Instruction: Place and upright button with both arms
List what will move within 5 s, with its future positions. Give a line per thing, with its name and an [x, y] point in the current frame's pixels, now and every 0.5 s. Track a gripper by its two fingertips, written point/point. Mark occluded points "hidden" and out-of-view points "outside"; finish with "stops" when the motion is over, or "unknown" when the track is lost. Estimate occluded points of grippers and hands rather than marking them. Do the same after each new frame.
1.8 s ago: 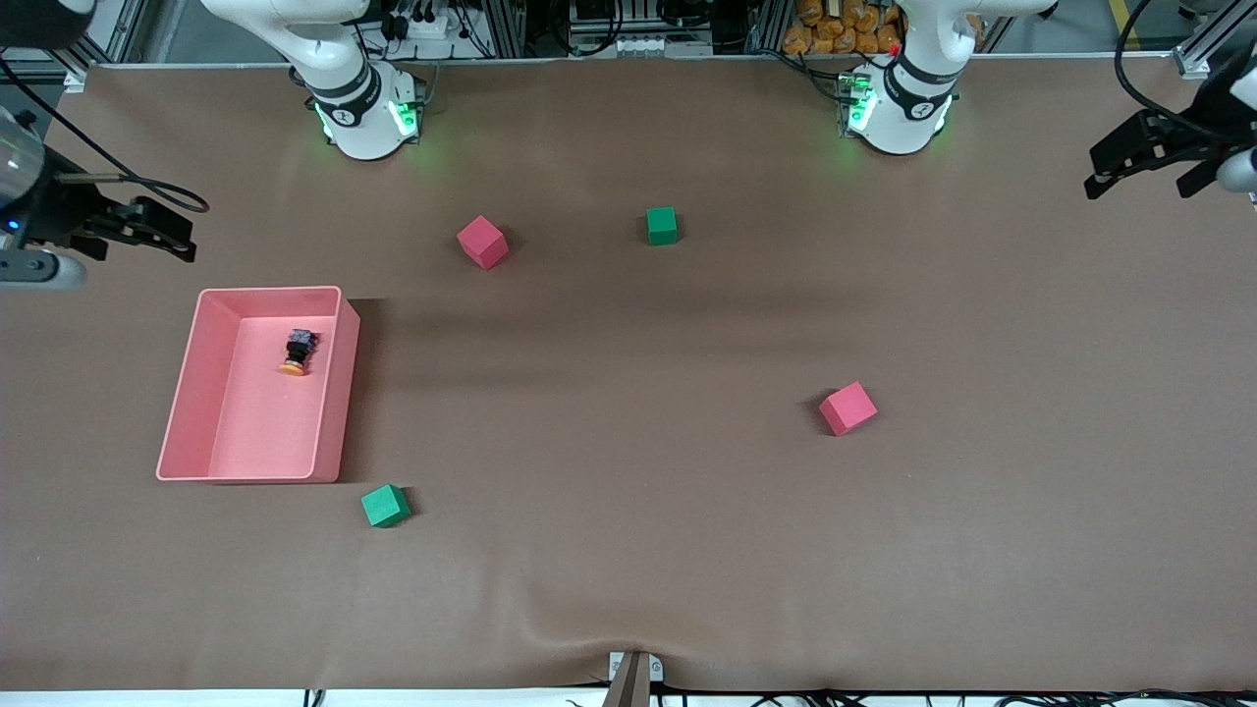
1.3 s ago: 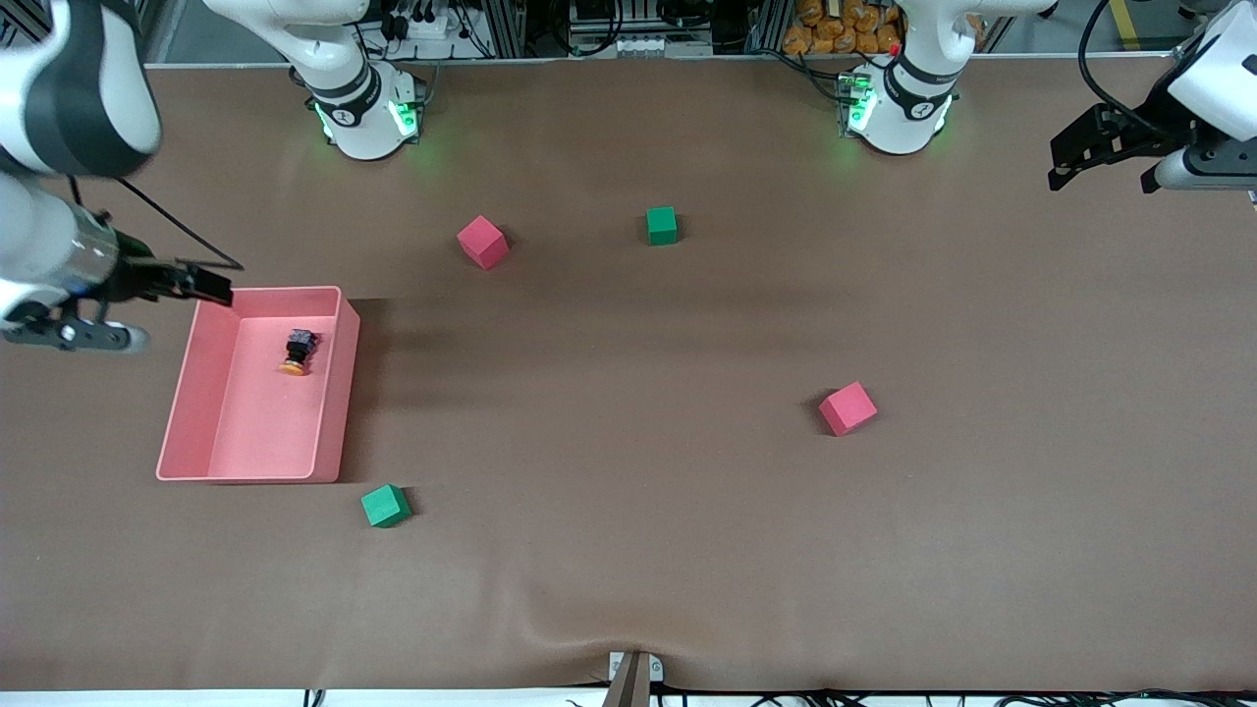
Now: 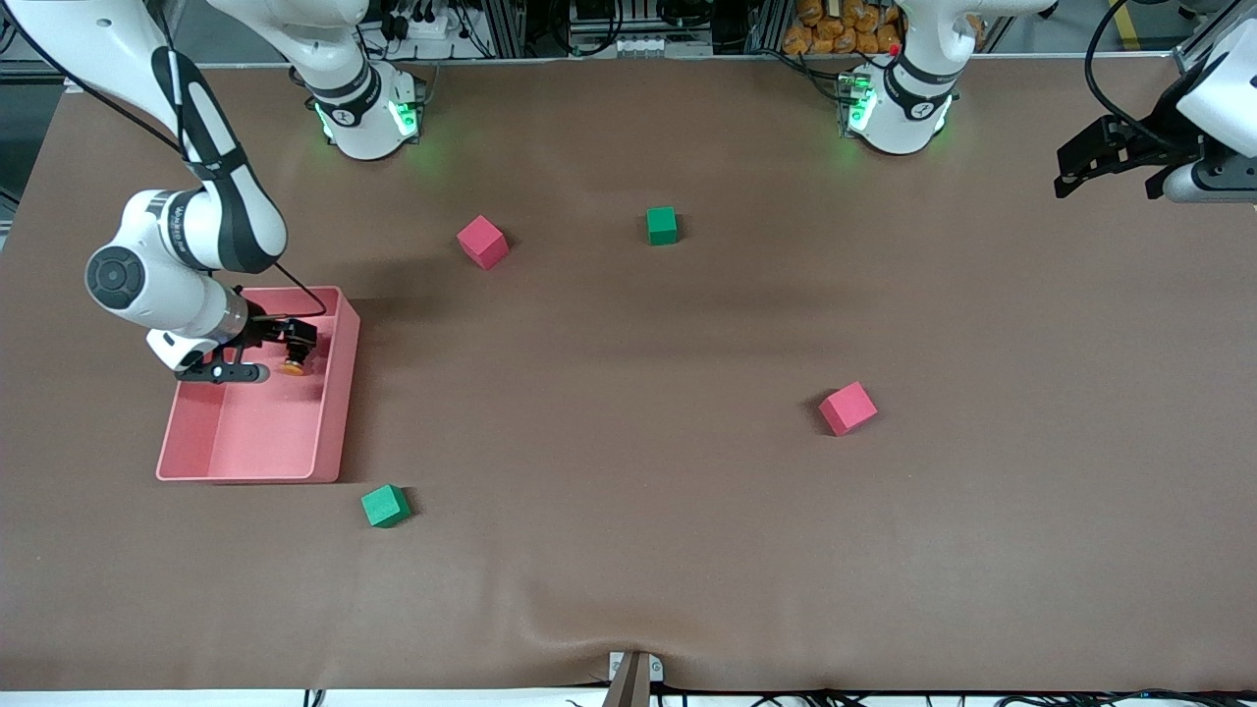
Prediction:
black push button with orange cap: [299, 352] [299, 352] [298, 352] [287, 353] [260, 360] [376, 378] [505, 378] [644, 367] [666, 372] [680, 375] [680, 375]
robot's right gripper: [258, 340]/[308, 340] [279, 329]/[326, 329] [288, 332]/[320, 333] [284, 335]/[305, 336] [253, 336]/[277, 334] [343, 362]/[369, 355] [528, 372]/[553, 370] [632, 353]/[655, 354] [633, 340]/[686, 342] [550, 415]/[610, 420] [417, 421]/[481, 417]

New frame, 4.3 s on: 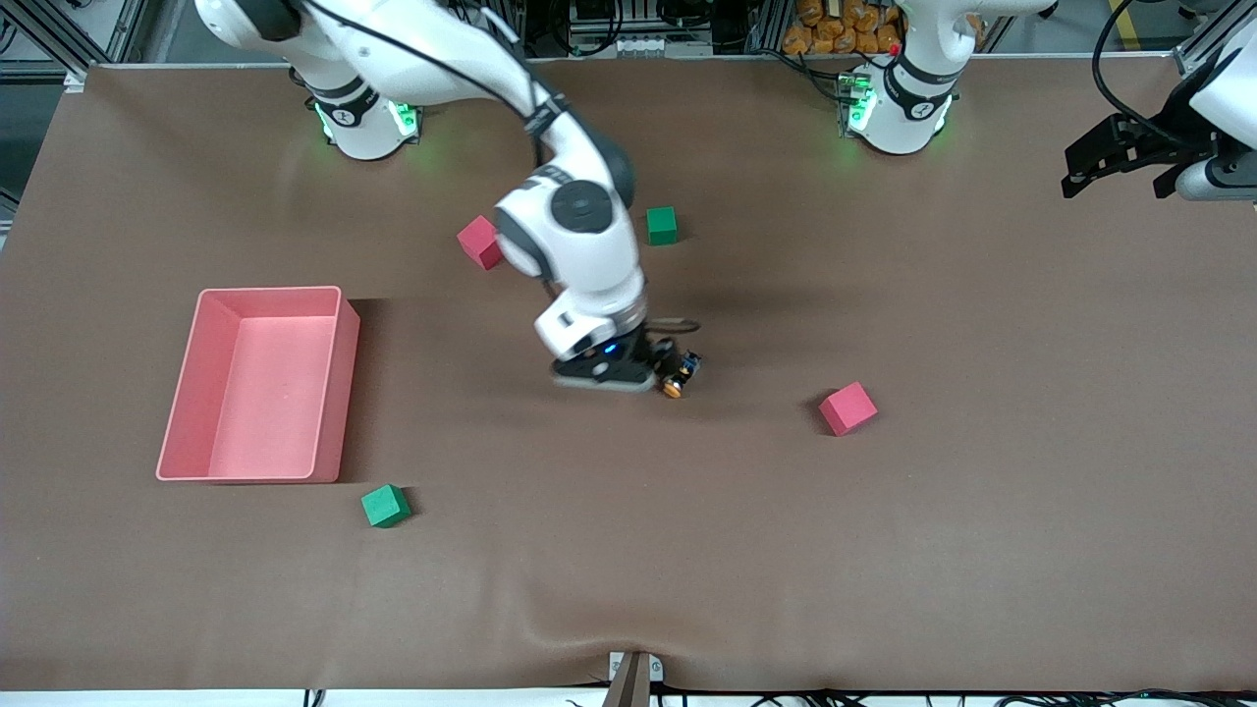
robot's left gripper: [1068, 192]/[1154, 190] [1068, 192]/[1153, 190] [1067, 192]/[1153, 190] [1067, 192]/[1152, 191] [1066, 192]/[1152, 191] [1066, 192]/[1152, 191] [1071, 194]/[1157, 192] [1077, 196]/[1164, 195] [1078, 197]/[1165, 195] [1078, 197]/[1166, 195] [996, 236]/[1078, 243]
robot's right gripper: [602, 379]/[659, 384] [470, 435]/[532, 436] [325, 400]/[392, 385] [176, 370]/[247, 348] [102, 329]/[185, 308] [62, 297]/[152, 290] [67, 286]/[156, 283] [70, 271]/[153, 271] [88, 252]/[172, 250] [99, 248]/[183, 245] [99, 248]/[182, 245]

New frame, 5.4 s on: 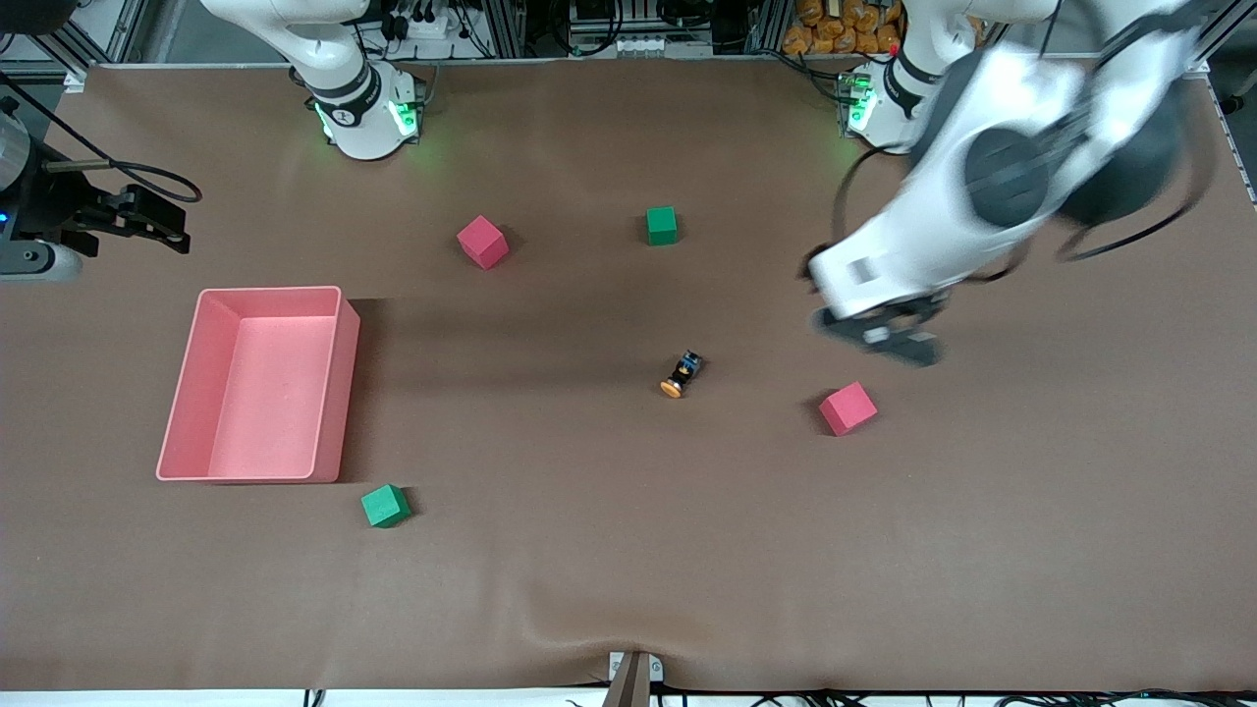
black push button with orange cap: [680, 375] [680, 375] [680, 375] [680, 375] [680, 375] [680, 375] [680, 375] [680, 375] [671, 379] [653, 385] [636, 391]
robot's left gripper: [821, 288]/[889, 311] [714, 330]/[767, 357] [683, 332]/[730, 360] [672, 336]/[715, 365] [667, 343]/[708, 372] [666, 347]/[700, 372] [673, 353]/[696, 370] [678, 358]/[693, 369] [670, 369]/[685, 380] [645, 377]/[664, 385] [623, 373]/[643, 373]
robot's right gripper: [99, 248]/[183, 245] [102, 248]/[185, 245] [89, 251]/[172, 250] [81, 258]/[165, 257] [78, 265]/[162, 264] [78, 264]/[163, 263] [66, 267]/[151, 267] [76, 271]/[159, 269] [84, 271]/[165, 268] [111, 284]/[187, 280] [118, 271]/[193, 266]

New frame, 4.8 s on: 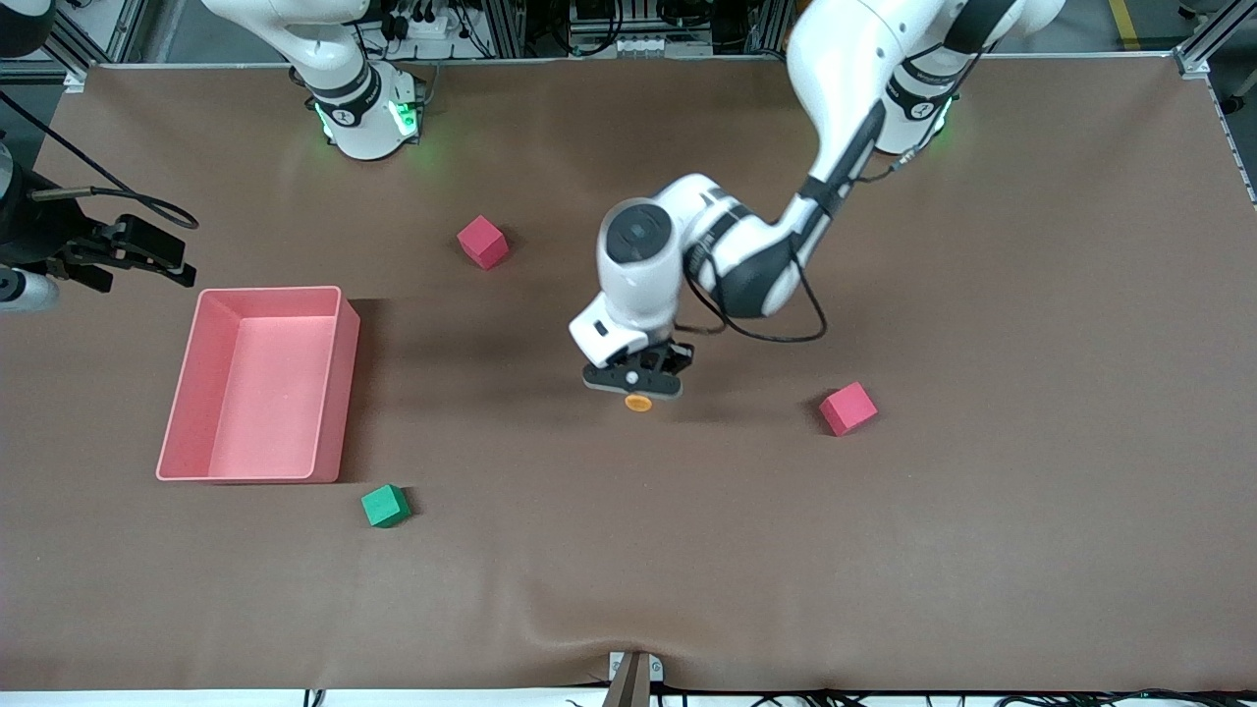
black push button with orange cap: [640, 389] [630, 393] [614, 385] [600, 374] [602, 382] [610, 393] stops
robot's left gripper: [634, 374]/[654, 377] [622, 387]/[643, 384] [595, 382]/[615, 375] [585, 381]/[604, 375] [592, 389]/[610, 385] [604, 403]/[622, 400] [609, 405]/[628, 403] [581, 384]/[631, 374] [556, 325]/[608, 308] [586, 310]/[651, 290] [717, 298]/[797, 283]
robot's right gripper: [113, 283]/[189, 279] [114, 260]/[190, 256] [105, 242]/[183, 238] stops

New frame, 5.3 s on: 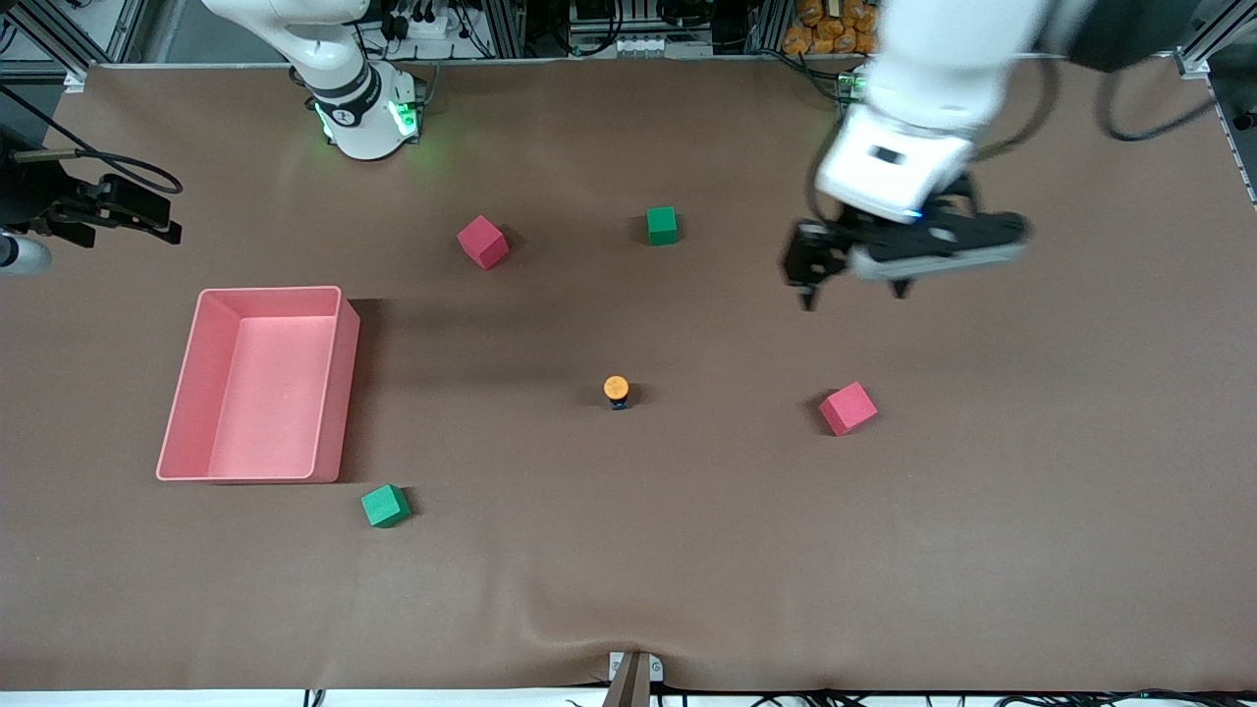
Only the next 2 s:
robot's left gripper: [811, 308]/[895, 295] [970, 322]/[1052, 301] [1077, 274]/[1167, 263] [1089, 242]/[1175, 238] [1061, 203]/[1145, 200]

